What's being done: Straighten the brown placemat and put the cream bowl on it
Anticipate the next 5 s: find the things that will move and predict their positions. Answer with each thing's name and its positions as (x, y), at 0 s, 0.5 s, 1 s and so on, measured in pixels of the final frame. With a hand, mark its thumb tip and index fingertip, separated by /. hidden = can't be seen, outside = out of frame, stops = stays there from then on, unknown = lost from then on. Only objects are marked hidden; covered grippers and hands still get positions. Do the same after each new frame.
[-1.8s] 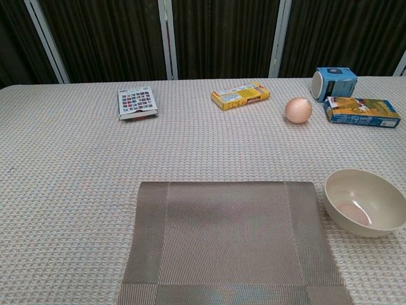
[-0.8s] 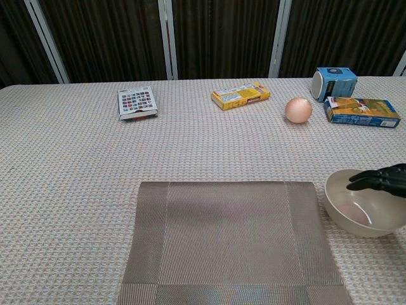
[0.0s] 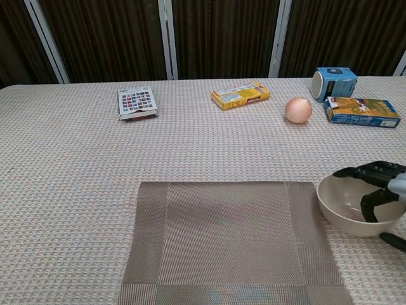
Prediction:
cream bowl: (361, 204) (341, 149) (357, 114) (382, 125) (405, 142) (398, 142) stops
left robot hand: outside outside outside outside outside (0, 149)/(30, 78) (54, 238)/(98, 185) (92, 297)/(145, 261) (107, 304)/(157, 285) (116, 304)/(167, 296) (122, 304)/(171, 299)
right robot hand: (382, 236)/(372, 221) (365, 163)/(357, 144) (377, 120)/(371, 101) (399, 123)/(387, 102) outside outside outside outside outside outside outside

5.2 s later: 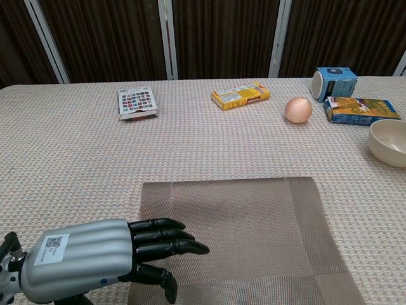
brown placemat: (237, 244) (237, 244) (237, 243) (236, 245) (237, 246) (241, 197) (182, 187) (187, 195) stops
left robot hand: (124, 304)/(172, 301) (126, 304)/(173, 304) (136, 304)/(173, 301) (147, 290)/(163, 295) (171, 229)/(183, 233) (171, 96)/(178, 84) (86, 89)/(91, 81) (49, 109)/(55, 43) outside outside outside
right robot hand: outside outside outside outside outside outside outside outside (386, 226)/(319, 149) (346, 241)/(294, 194) (321, 241)/(276, 202)

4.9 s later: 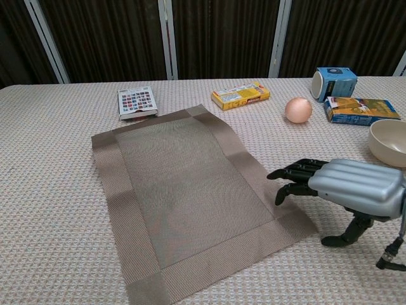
brown placemat: (187, 195) (187, 195) (187, 194) (192, 202) (246, 208) (270, 187) (261, 179) stops
left robot hand: outside outside outside outside outside outside outside outside (76, 168)/(115, 114) (105, 189)/(140, 150) (115, 191)/(148, 155)
right robot hand: (324, 241)/(278, 203) (311, 237)/(268, 200) (296, 223)/(261, 200) (292, 211)/(282, 212) (350, 177)/(343, 184) (341, 122)/(336, 127) (352, 102)/(293, 57) (396, 94)/(363, 9) outside outside outside

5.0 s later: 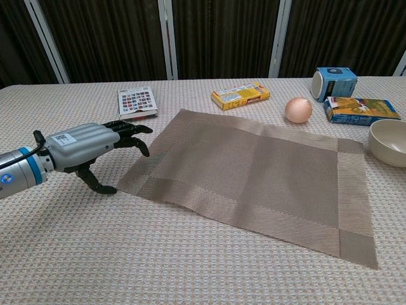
brown placemat: (260, 182) (260, 182) (259, 182) (256, 183) (240, 190) (212, 211) (199, 219) (190, 222) (185, 224) stops
left robot hand: (115, 191)/(148, 155) (125, 186)/(153, 160) (131, 179)/(155, 164) (137, 175)/(146, 173) (121, 188)/(128, 187) (85, 237)/(94, 236) (65, 251)/(74, 252) (31, 209)/(54, 160) outside outside outside
right robot hand: outside outside outside outside outside outside outside outside outside (405, 166)/(403, 141) (403, 166)/(402, 155)

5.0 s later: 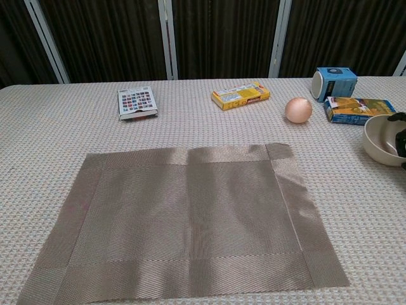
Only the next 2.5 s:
cream bowl: (393, 140) (357, 115) (266, 129) (208, 182) (199, 181) (207, 183)
right robot hand: (403, 166)/(402, 155) (370, 139)/(369, 127) (291, 150)/(285, 139) (238, 198)/(232, 189) (248, 201)/(182, 142) (368, 135)/(317, 50)

